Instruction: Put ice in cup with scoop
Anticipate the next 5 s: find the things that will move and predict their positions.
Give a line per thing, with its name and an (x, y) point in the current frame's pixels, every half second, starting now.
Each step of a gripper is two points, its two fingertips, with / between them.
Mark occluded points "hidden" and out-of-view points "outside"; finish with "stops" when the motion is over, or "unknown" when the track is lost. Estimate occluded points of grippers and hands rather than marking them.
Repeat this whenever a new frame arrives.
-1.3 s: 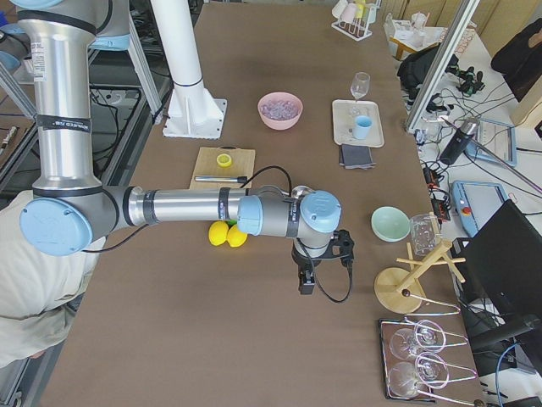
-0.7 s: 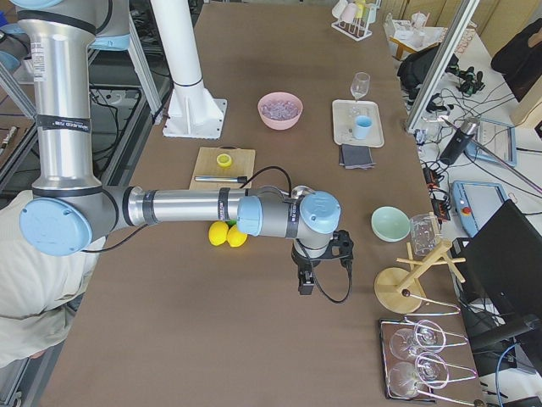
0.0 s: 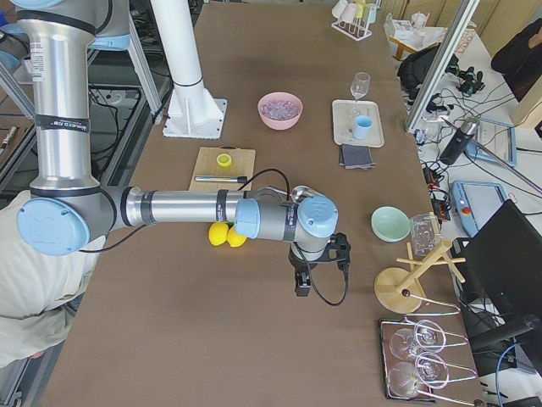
robot's left gripper: outside/(299, 5) outside/(300, 5) outside/(301, 5) (307, 7)/(304, 12) (310, 20)/(303, 24) (310, 32)/(302, 34) (307, 50)/(297, 51) (301, 64)/(289, 63) (306, 72)/(290, 73) (303, 81)/(285, 83) (298, 84)/(281, 86)
robot's right gripper: (296, 260)/(299, 290) (294, 256)/(296, 285) (298, 227)/(296, 253) (295, 209)/(290, 233) (293, 199)/(286, 221) (286, 187)/(279, 207) (276, 180)/(270, 198) (280, 178)/(275, 197) (278, 182)/(273, 199) (275, 186)/(272, 200) (273, 191)/(271, 195)

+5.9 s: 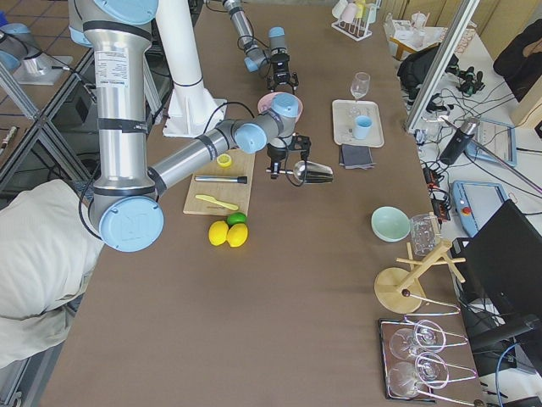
metal scoop: (307, 173) (300, 157) (294, 140) (288, 134) (284, 128) (282, 121) (280, 114) (280, 111) stops
robot's left gripper: (293, 96)/(276, 99) (295, 100)/(277, 102) (294, 101)/(277, 103) (291, 103)/(273, 104) stops
robot's right gripper: (274, 174)/(274, 178) (271, 167)/(273, 171) (266, 160)/(270, 164) (267, 152)/(272, 154) (272, 146)/(277, 147) (273, 138)/(279, 138) (276, 130)/(281, 131) (275, 119)/(281, 119) stops

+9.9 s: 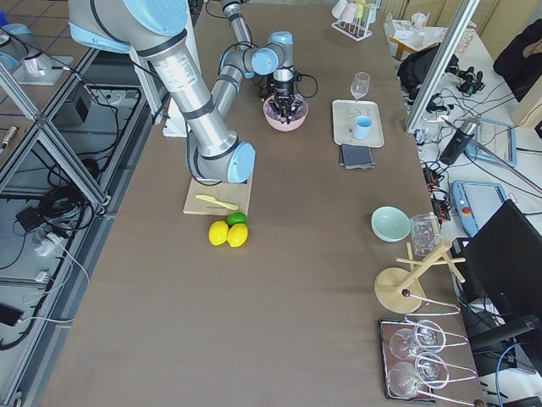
metal scoop: (285, 109) (286, 109) (286, 109) (289, 106) (293, 100) (303, 82) (306, 82) (309, 83) (316, 91) (328, 103) (341, 116)
robot's left gripper: (283, 108)/(266, 107) (284, 107)/(266, 107) (287, 104)/(269, 103) (289, 103)/(271, 102) (289, 103)/(271, 103) (289, 103)/(271, 103) (291, 95)/(273, 95) (301, 80)/(284, 81) (313, 63)/(299, 67) (325, 34)/(316, 42) (319, 8)/(314, 17)
robot's right gripper: (283, 124)/(287, 124) (284, 124)/(288, 124) (284, 125)/(288, 125) (284, 123)/(288, 124) (284, 120)/(289, 120) (289, 106)/(293, 107) (294, 101)/(297, 102) (287, 106)/(291, 108) (301, 116)/(304, 118) (311, 127)/(314, 130) (321, 126)/(324, 129)

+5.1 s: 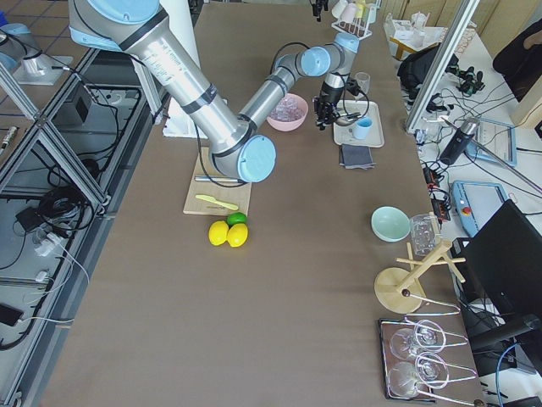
metal scoop: (342, 118) (341, 113) (341, 109) (341, 106) (341, 105) (340, 113) (338, 130) (333, 158) (329, 177) (324, 195) (320, 212)
robot's left gripper: (317, 6)/(313, 15) outside/(303, 5) outside/(303, 4) outside/(304, 3) outside/(305, 3) outside/(305, 3) outside/(304, 4) (299, 2)/(303, 7) stops
robot's right gripper: (321, 125)/(324, 128) (317, 115)/(319, 118) (316, 109)/(318, 112) (317, 105)/(320, 108) (317, 105)/(320, 108) (318, 109)/(320, 112) (308, 127)/(310, 130) (299, 159)/(301, 163) (292, 181)/(293, 185) (287, 196)/(287, 201) (287, 210)/(287, 215)

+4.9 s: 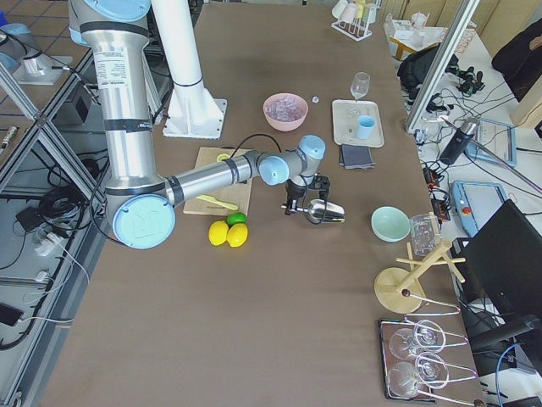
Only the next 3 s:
robot's right gripper: (287, 209)/(286, 213) (287, 213)/(286, 217) (288, 206)/(287, 218) (295, 190)/(293, 209) (314, 192)/(312, 215) (307, 240)/(309, 269) (289, 274)/(290, 306)

